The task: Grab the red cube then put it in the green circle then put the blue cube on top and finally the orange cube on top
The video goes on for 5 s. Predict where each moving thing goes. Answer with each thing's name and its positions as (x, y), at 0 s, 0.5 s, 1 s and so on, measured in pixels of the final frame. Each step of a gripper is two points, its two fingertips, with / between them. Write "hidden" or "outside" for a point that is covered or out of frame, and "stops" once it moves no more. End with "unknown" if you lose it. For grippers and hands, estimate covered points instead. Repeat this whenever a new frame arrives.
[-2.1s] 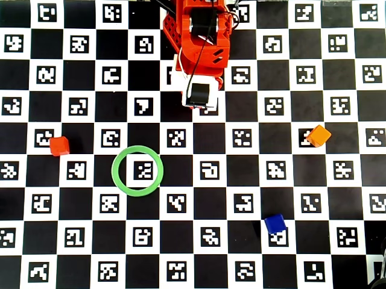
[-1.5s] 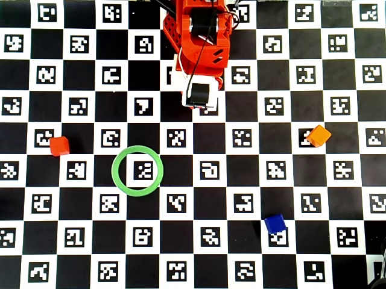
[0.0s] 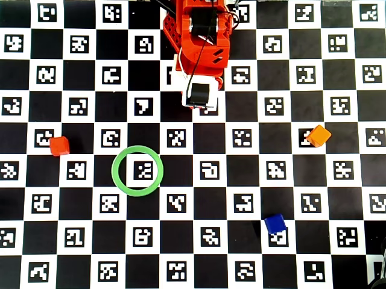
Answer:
red robot gripper: (195, 106)/(197, 108) (195, 106)/(196, 108) (195, 105)/(196, 108) (195, 96)/(195, 100) (194, 98)/(193, 105) (141, 118)/(140, 130) (88, 128)/(85, 153) (67, 131)/(61, 165) (58, 133)/(51, 169) (55, 135)/(51, 173) (54, 137)/(52, 175)

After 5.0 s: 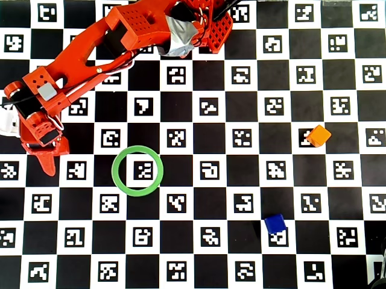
red robot gripper: (54, 137)/(52, 175) (56, 137)/(58, 174) (57, 138)/(60, 166) (57, 138)/(62, 156) (57, 138)/(62, 155) (57, 136)/(61, 154) (61, 135)/(63, 153) (82, 136)/(82, 155) (106, 144)/(105, 162) (131, 155)/(130, 174) (140, 162)/(139, 181)

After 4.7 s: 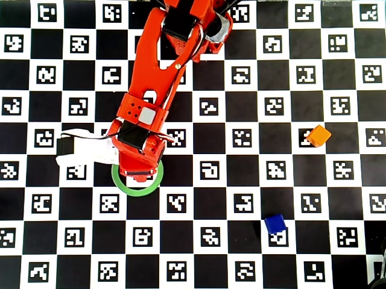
red robot gripper: (141, 160)/(140, 178) (140, 164)/(139, 182) (139, 162)/(139, 181) (139, 161)/(139, 180) (139, 159)/(138, 187) (136, 158)/(136, 196) (142, 160)/(141, 203) (154, 164)/(154, 210) (183, 177)/(185, 223) (224, 194)/(228, 238) (265, 211)/(271, 254)

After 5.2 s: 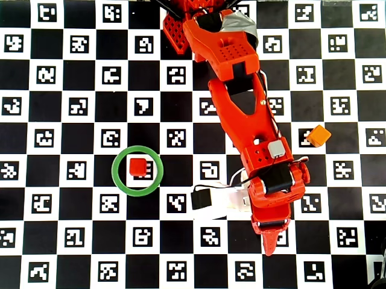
blue cube: hidden (275, 223) (275, 223) (275, 223) (273, 220) (271, 220) (264, 218) (229, 209) (172, 191) (131, 178) hidden
red robot gripper: (263, 213)/(269, 255) (274, 211)/(285, 249) (273, 211)/(284, 249) (273, 211)/(283, 242) (274, 211)/(280, 231) (272, 211)/(278, 230) (266, 209)/(272, 228) (232, 201)/(236, 221) (178, 183)/(178, 203) (138, 167)/(136, 187) (137, 158)/(135, 177)

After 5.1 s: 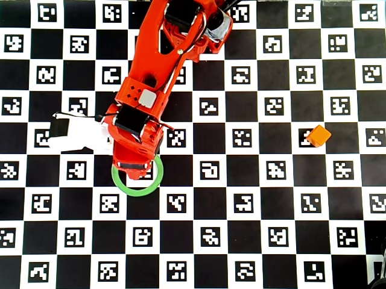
red robot gripper: (136, 156)/(135, 175) (139, 157)/(138, 176) (141, 157)/(139, 176) (142, 158)/(141, 177) (142, 158)/(140, 177) (141, 158)/(140, 177) (141, 157)/(139, 176) (140, 156)/(138, 195) (142, 152)/(141, 197) (147, 144)/(147, 192) (209, 131)/(218, 175)

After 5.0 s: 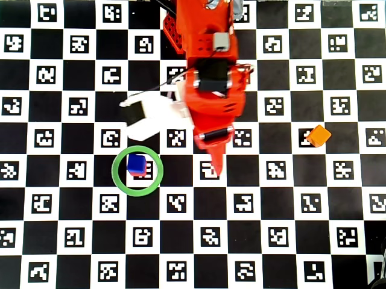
red robot gripper: (209, 131)/(218, 175) (269, 116)/(291, 155) (310, 119)/(340, 152) (316, 125)/(349, 154) (312, 129)/(345, 158) (309, 128)/(340, 156) (310, 128)/(335, 151) (312, 129)/(326, 143) (301, 137)/(314, 152) (271, 147)/(282, 164) (223, 148)/(229, 168)

